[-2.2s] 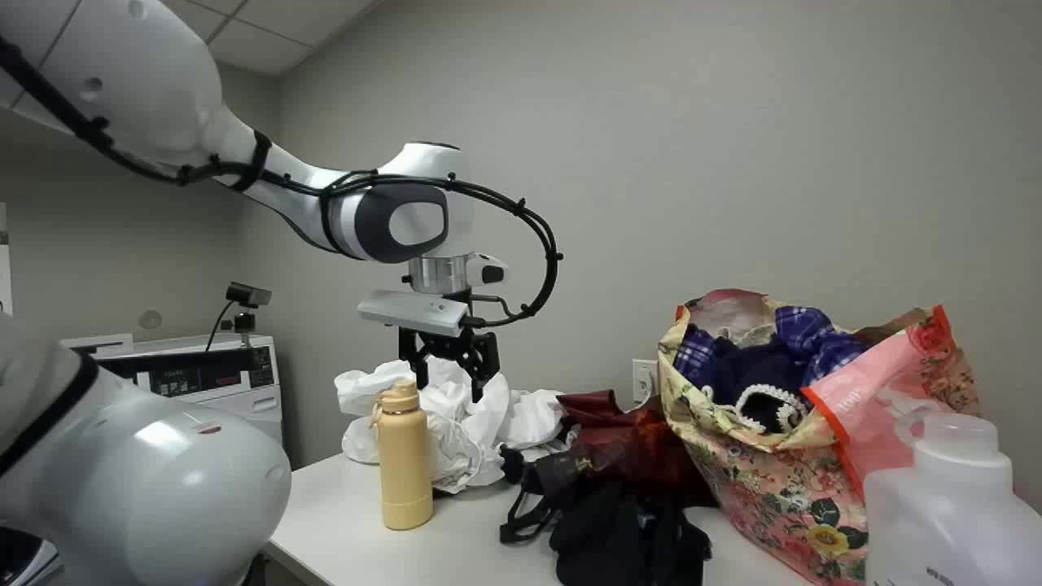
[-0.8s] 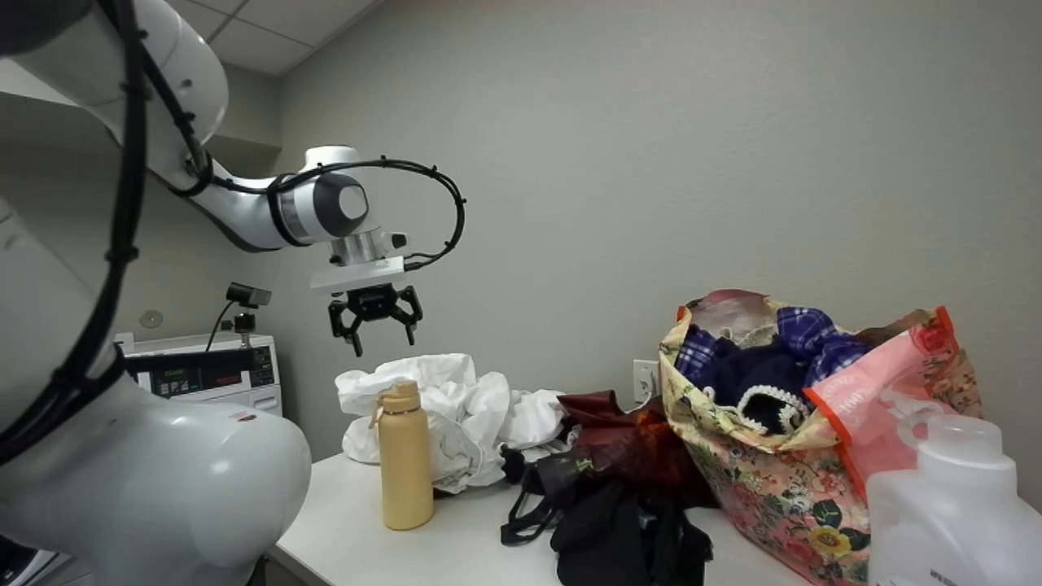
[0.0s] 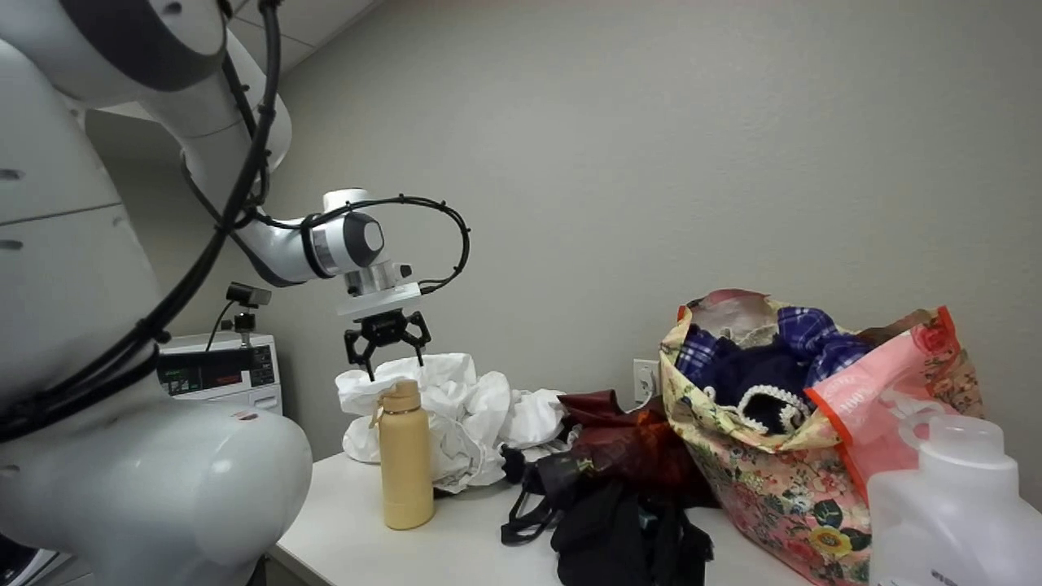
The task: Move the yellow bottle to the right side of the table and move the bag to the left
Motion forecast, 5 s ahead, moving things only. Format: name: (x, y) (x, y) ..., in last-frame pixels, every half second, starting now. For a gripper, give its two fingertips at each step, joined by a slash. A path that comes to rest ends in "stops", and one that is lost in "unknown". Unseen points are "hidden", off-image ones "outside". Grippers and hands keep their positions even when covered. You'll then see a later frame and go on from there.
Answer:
yellow bottle: (404, 456) (404, 456) (407, 456) (405, 456) (404, 456) (404, 456) (403, 456) (412, 456) (444, 453) (504, 440) (570, 431)
gripper: (420, 364)/(376, 378) (440, 371)/(397, 386) (445, 373)/(402, 387) (439, 379)/(394, 390) (428, 381)/(381, 388) (420, 381)/(375, 386) (413, 386)/(388, 389) (416, 386)/(394, 389) (456, 379)/(434, 381) (514, 366)/(491, 366) (576, 339)/(551, 341)

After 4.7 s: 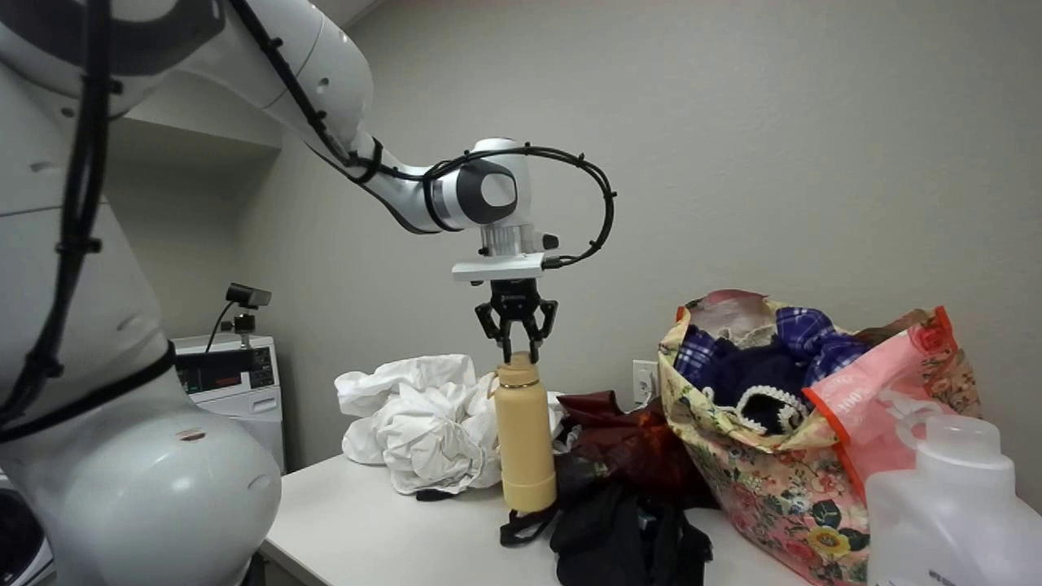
yellow bottle: (524, 436) (593, 429) (640, 470) (654, 514) (664, 529) (675, 535) (685, 538) stops
gripper: (534, 360)/(511, 360) (595, 330)/(570, 332) (639, 346)/(613, 350) (654, 416)/(631, 411) (679, 426)/(656, 417) (689, 425)/(669, 414) (683, 454)/(665, 441) (691, 443)/(657, 427) (685, 416)/(647, 405) (643, 327)/(608, 331) (589, 279)/(557, 292)

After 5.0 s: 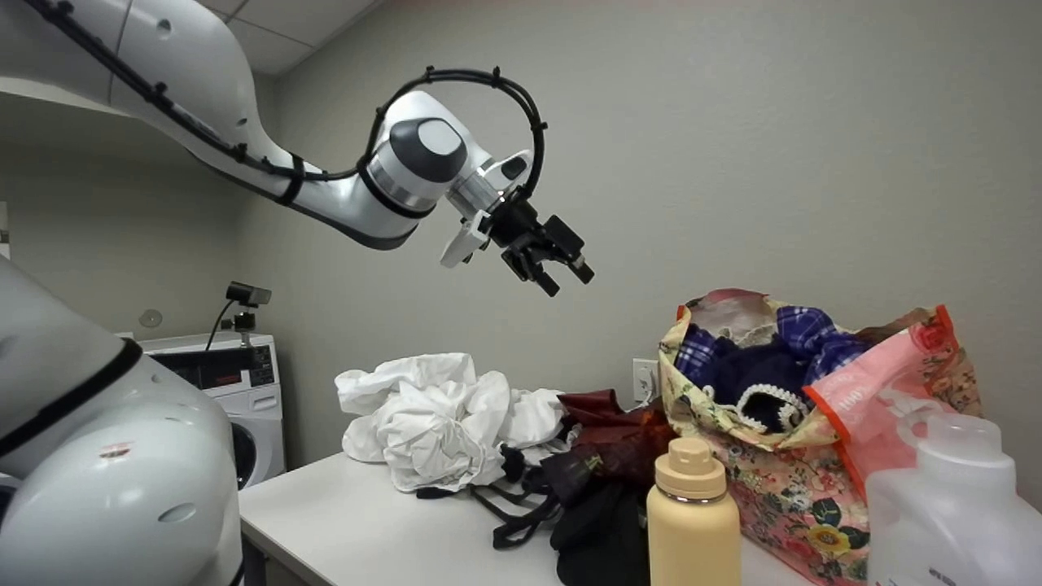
black and orange tote bag: (609, 466) (609, 466) (609, 466) (609, 466) (609, 466) (609, 466) (608, 467) (606, 465) (590, 430) (535, 394) (478, 359)
gripper: (589, 279)/(557, 292) (537, 304)/(502, 312) (519, 343)/(483, 351) (536, 385)/(499, 393) (574, 426)/(537, 434) (599, 467)/(568, 472) (591, 484)/(582, 485) (575, 469)/(574, 469) (567, 383)/(566, 383) (511, 320)/(511, 320) (438, 288)/(438, 288)

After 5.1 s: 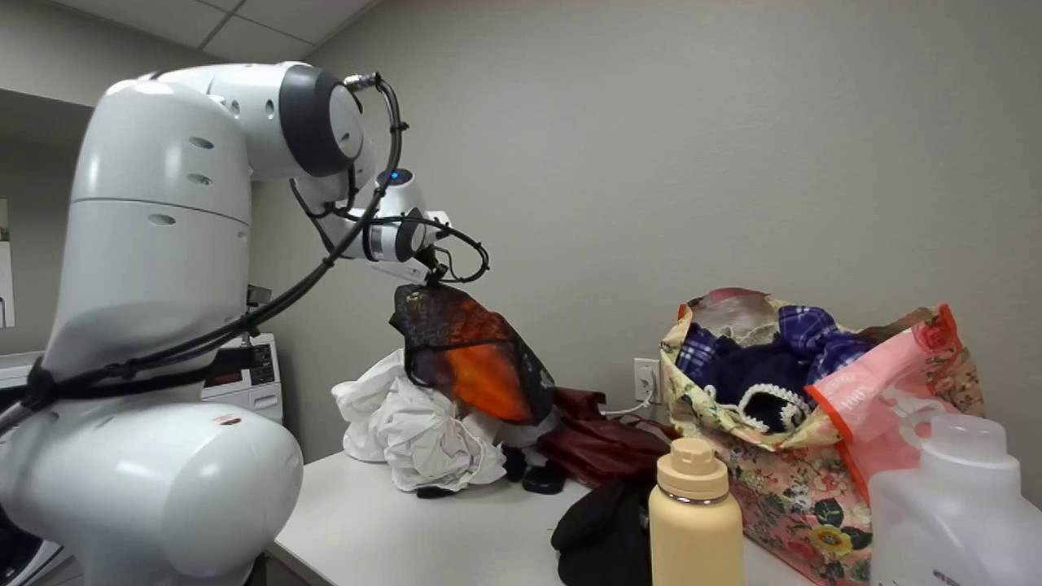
black and orange tote bag: (472, 353) (458, 342) (469, 376) stops
gripper: (432, 286)/(431, 285) (410, 280)/(409, 280) (440, 324)/(425, 323) (477, 328)/(448, 330) (527, 312)/(499, 313) (581, 334)/(553, 333) (584, 386)/(555, 385) (577, 427)/(557, 428) (574, 437)/(571, 437) (573, 435)/(572, 435) (587, 401)/(570, 410)

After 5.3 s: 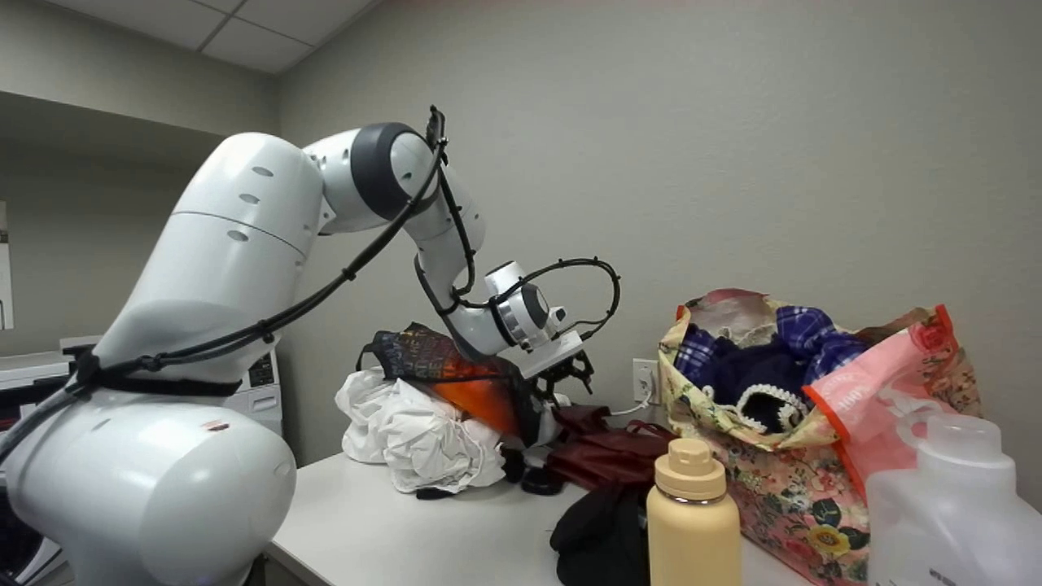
dark red bag: (609, 451) (609, 451) (609, 451) (609, 451) (609, 438) (609, 424) (580, 335) (494, 294) (485, 358) stops
gripper: (588, 391)/(561, 406) (576, 408)/(543, 428) (582, 407)/(551, 430) (575, 429)/(560, 443) (585, 422)/(584, 423) (590, 350)/(589, 350) (546, 262)/(545, 262) (487, 218)/(486, 218) (479, 262)/(468, 266) (517, 266)/(493, 280) (565, 270)/(539, 287)

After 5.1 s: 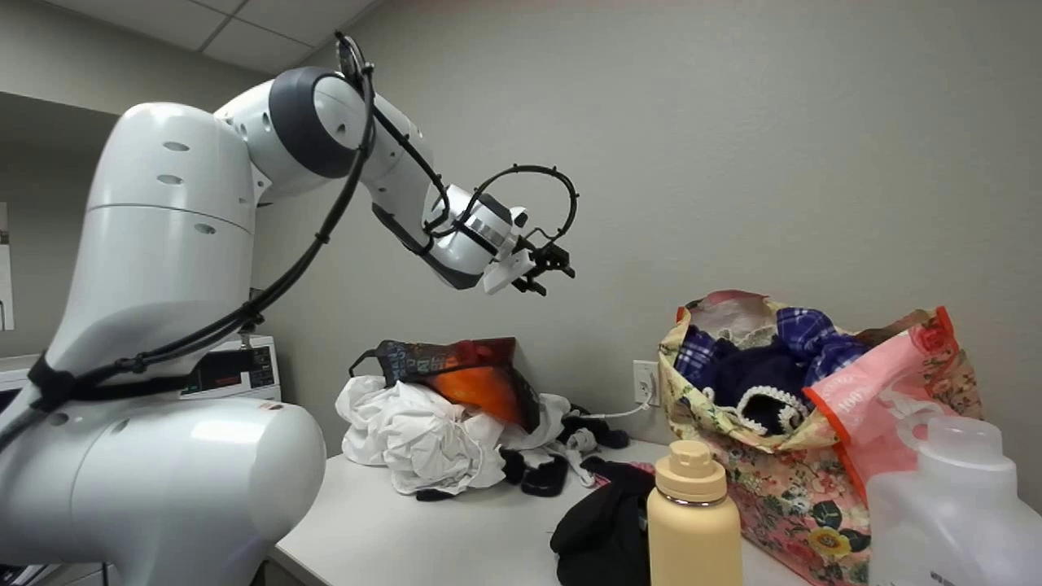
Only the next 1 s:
gripper: (571, 273)/(545, 290) (594, 304)/(562, 321) (599, 313)/(565, 328)

